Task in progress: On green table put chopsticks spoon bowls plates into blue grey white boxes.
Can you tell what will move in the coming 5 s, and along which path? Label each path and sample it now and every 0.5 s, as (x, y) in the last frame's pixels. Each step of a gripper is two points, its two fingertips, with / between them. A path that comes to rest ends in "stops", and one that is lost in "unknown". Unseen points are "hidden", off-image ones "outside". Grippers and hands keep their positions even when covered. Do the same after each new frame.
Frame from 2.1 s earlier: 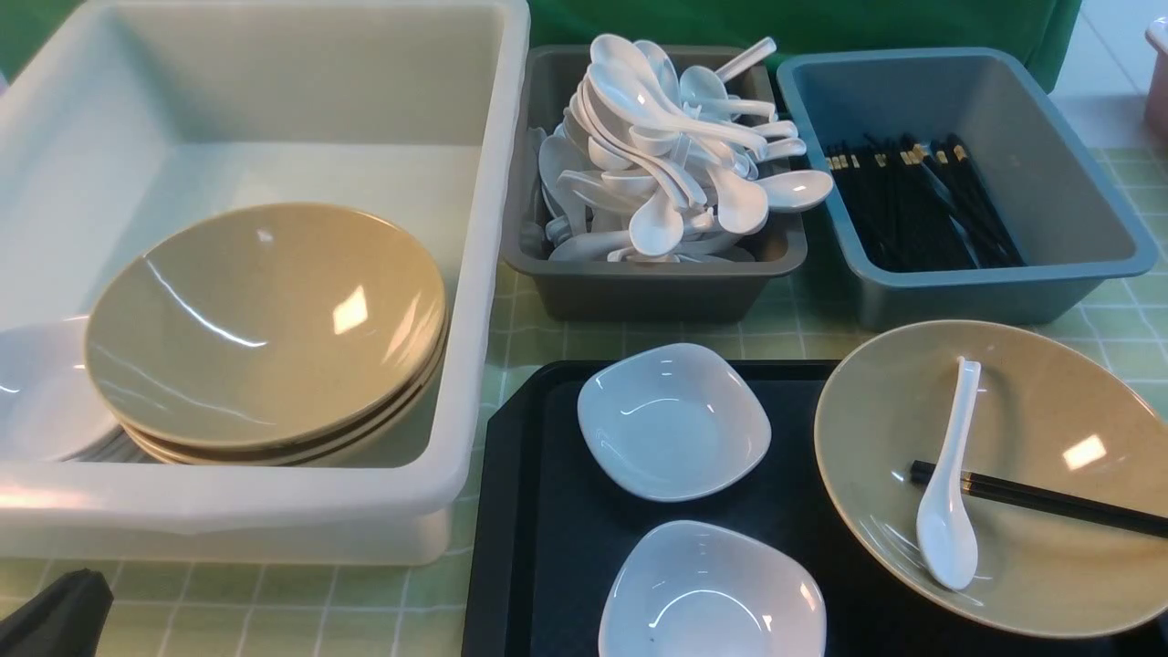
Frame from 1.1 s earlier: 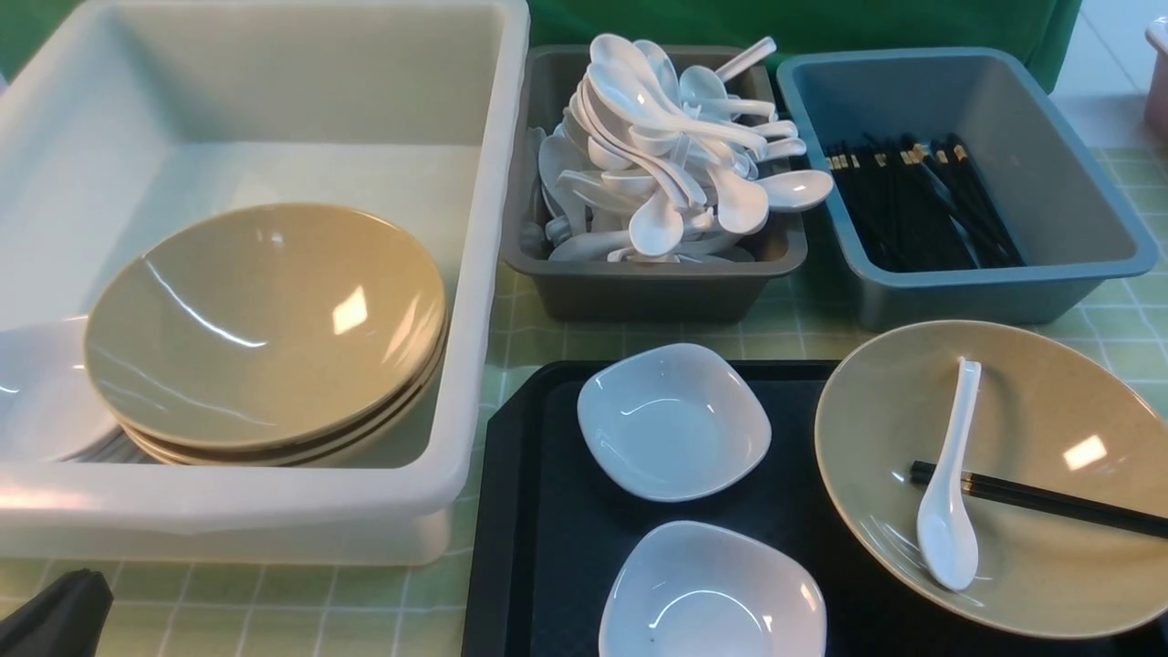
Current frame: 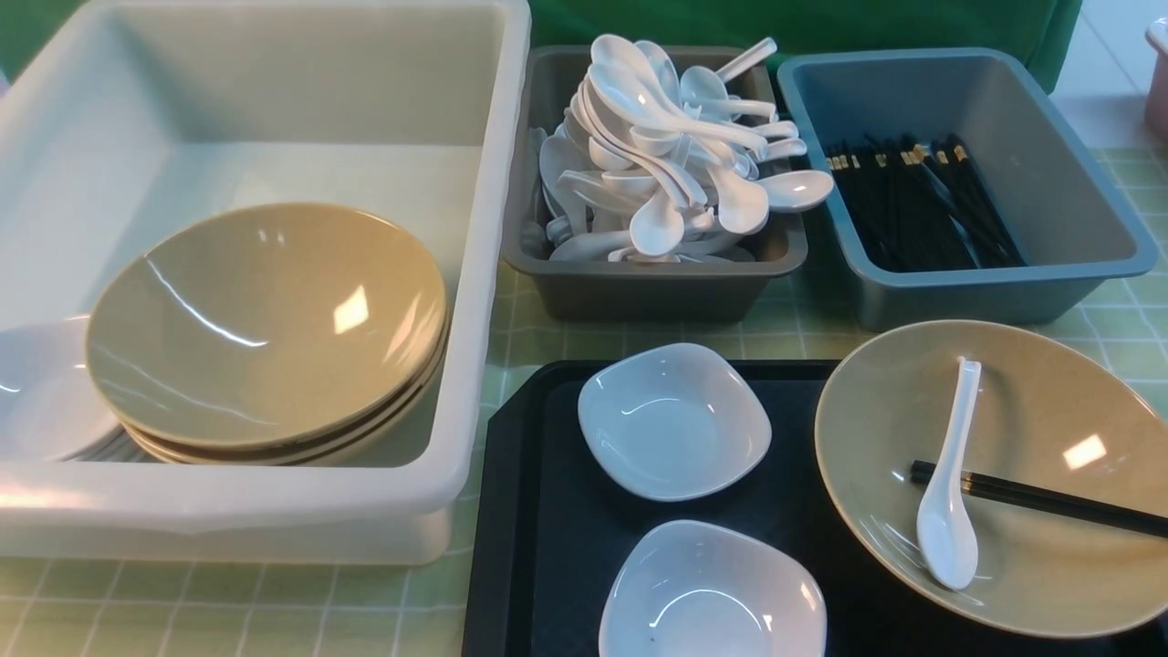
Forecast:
white soup spoon: (949, 489) (949, 489) (949, 489) (960, 471) (932, 382) (749, 97) (598, 157) (570, 182) (549, 188) stops
robot's left gripper: outside (36, 157)/(36, 157) (395, 303)/(395, 303) (429, 325)/(429, 325) (427, 293)/(427, 293) (424, 270)/(424, 270) (428, 296)/(428, 296) (429, 315)/(429, 315) (433, 319)/(433, 319) stops
robot's right gripper: outside outside (1007, 432)/(1051, 432) (936, 414)/(990, 426) (958, 293)/(980, 297) outside (574, 76)/(592, 77) (563, 53)/(608, 48) (835, 19)/outside (985, 416)/(1024, 371) (1031, 513)/(1076, 464)

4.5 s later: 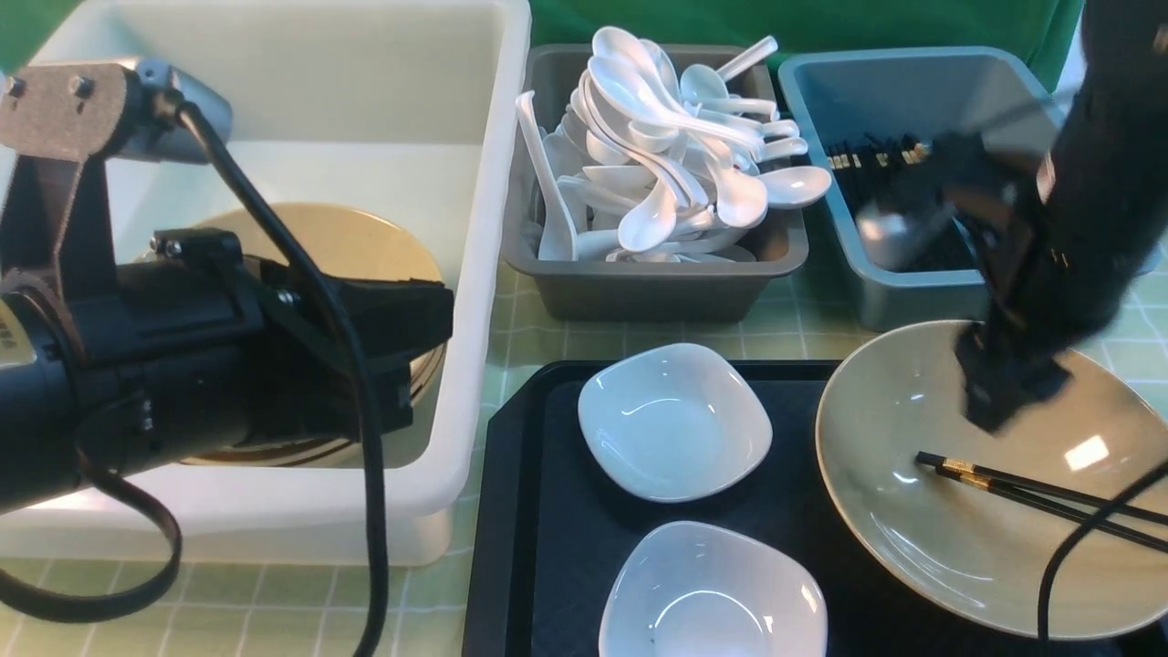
pair of black chopsticks: (1053, 498) (1053, 498) (1053, 495) (1001, 369) (949, 243) (918, 178) (918, 203) (918, 208) (918, 208) (918, 208) hidden
large tan bowl: (1004, 478) (1004, 478) (1004, 482) (993, 467) (983, 452) (976, 443) (976, 443) (976, 443) (976, 443) (980, 467) (761, 232)
robot's left gripper: (438, 308)/(438, 308) (439, 315)/(439, 315) (440, 327)/(440, 327) (439, 312)/(439, 312) (450, 291)/(450, 291) (451, 289)/(451, 289) (461, 339)/(471, 342) (662, 357)/(724, 374) (768, 376)/(833, 384) (822, 374)/(824, 375) (593, 118)/(596, 119)
robot's right gripper: (985, 416)/(1024, 371) (1031, 513)/(1076, 464) (1025, 498)/(1032, 491) (925, 247)/(934, 244) (923, 50)/(931, 51) (902, 131)/(927, 137) (998, 100)/(1056, 99) (1096, 366)/(1105, 361) outside outside (1095, 265)/(1100, 258)

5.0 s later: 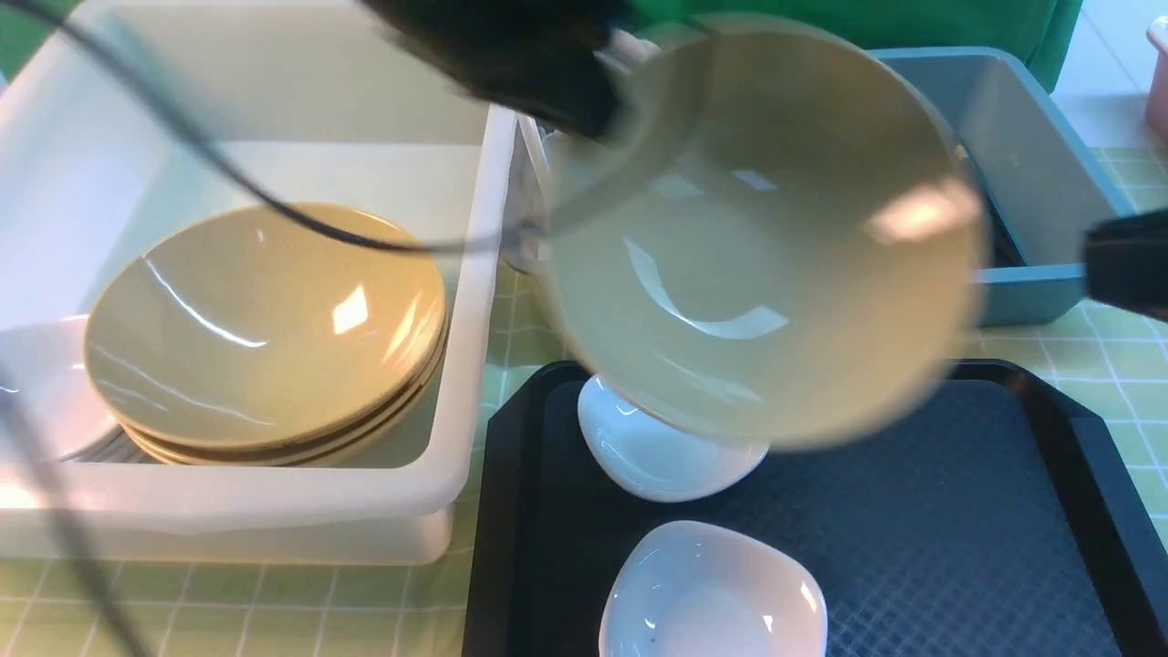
large tan bowl: (761, 232) (197, 246) (209, 289) (234, 305) (252, 310) stops
small white dish: (673, 422) (673, 422) (673, 422) (673, 422) (673, 422) (673, 422) (673, 422) (683, 413) (708, 392) (548, 99) (347, 210)
robot's left gripper: (593, 118)/(596, 119) (17, 217)/(20, 215) (44, 270)/(47, 268) (31, 293)/(63, 279) (78, 175)/(177, 149) (592, 375)/(666, 395) (584, 339)/(649, 363) (584, 393)/(644, 413) (641, 355)/(643, 355) (457, 78)/(460, 78) outside
robot's right gripper: (1095, 265)/(1100, 258) (862, 355)/(865, 348) (810, 368)/(814, 361) (810, 371)/(814, 364) (813, 390)/(818, 380) (949, 390)/(957, 374) (1004, 486)/(1011, 464) (1012, 521)/(1019, 494) (1016, 534)/(1023, 505) (971, 400)/(979, 367) (733, 254)/(734, 250)

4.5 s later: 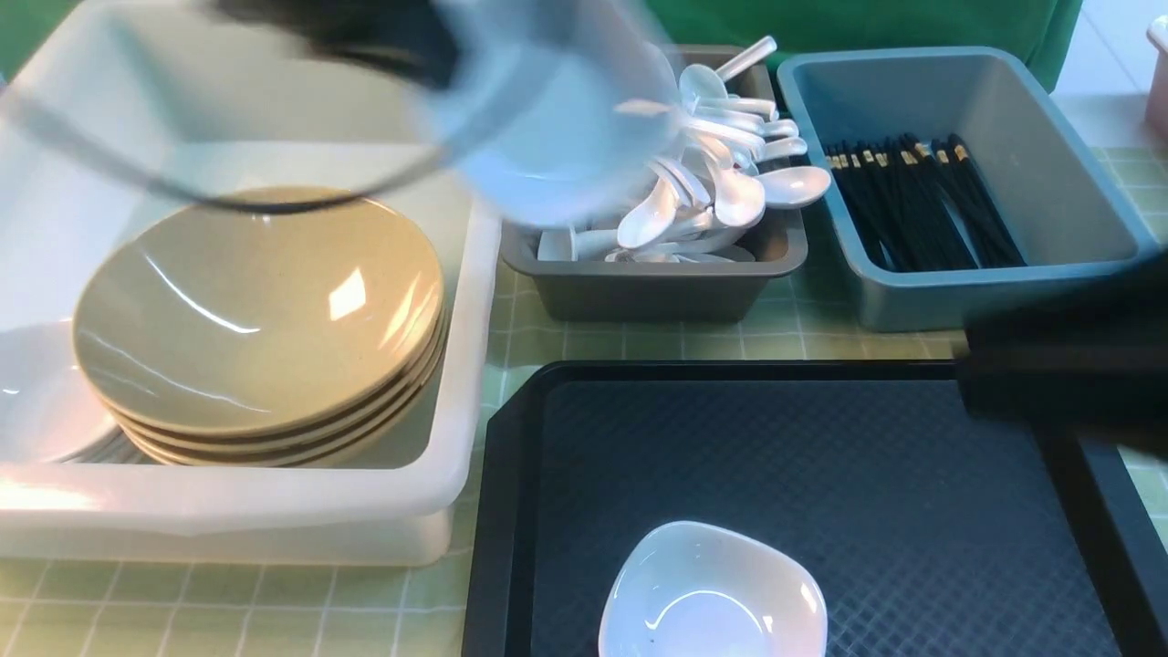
small white dish: (548, 99) (347, 210) (147, 322) (27, 389) (27, 389) hidden hidden (27, 389) stops
small white dish: (712, 613) (712, 613) (712, 613) (712, 613) (712, 613) (712, 613) (698, 547) (662, 380) (521, 326) (310, 345) (99, 365)
robot's left gripper: (457, 78)/(460, 78) outside outside outside (198, 152)/(278, 132) (640, 503)/(710, 538) (628, 583)/(673, 610) (650, 494)/(652, 494) (152, 109)/(155, 107) outside outside
robot's right gripper: (971, 400)/(979, 367) (733, 254)/(734, 250) (710, 271)/(710, 268) (709, 275)/(711, 269) (876, 293)/(879, 284) (1051, 370)/(1057, 357) (1096, 413)/(1103, 396) (1084, 385)/(1091, 366) (864, 350)/(871, 334) (727, 380)/(728, 360) (729, 387)/(729, 362)

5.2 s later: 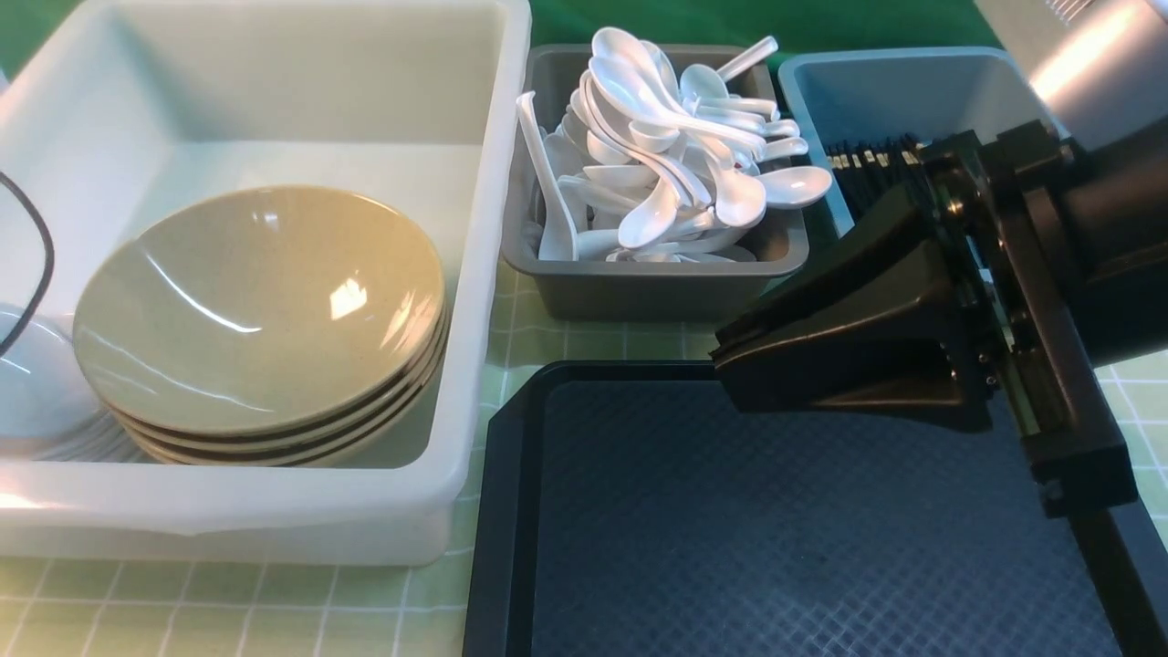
robot's left gripper: outside outside (164, 122)/(233, 88) (368, 476)/(368, 476) outside outside (69, 514)/(69, 514) (109, 596)/(109, 596) stops
robot's right gripper: (729, 385)/(729, 360) (738, 359)/(742, 332) (903, 281)/(923, 265) outside outside outside outside outside outside outside outside

